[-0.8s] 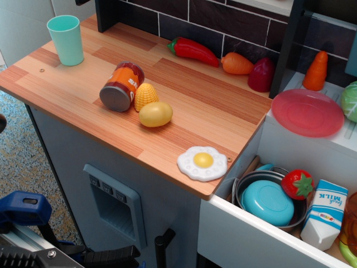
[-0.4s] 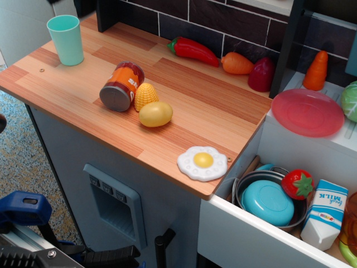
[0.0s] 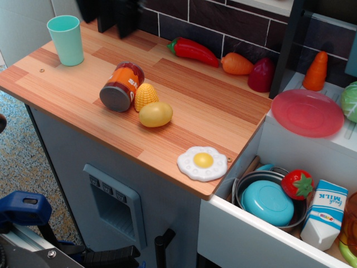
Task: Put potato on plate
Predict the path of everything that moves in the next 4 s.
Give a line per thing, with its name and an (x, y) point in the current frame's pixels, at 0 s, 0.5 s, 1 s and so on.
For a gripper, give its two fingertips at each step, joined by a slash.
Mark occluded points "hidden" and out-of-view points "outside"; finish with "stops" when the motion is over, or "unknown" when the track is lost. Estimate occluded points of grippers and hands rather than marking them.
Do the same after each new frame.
yellow potato: (156, 114) (156, 114) (156, 114) (155, 115) (163, 112) (185, 103) (253, 94) (272, 96) (297, 99)
black robot gripper: (88, 22)/(123, 37) (121, 71)/(156, 89) (141, 102)/(173, 118) (140, 111)/(172, 127) (149, 112)/(180, 127) (172, 100)/(202, 115) (238, 93)/(269, 108) (256, 93)/(287, 108) (271, 93)/(307, 109)

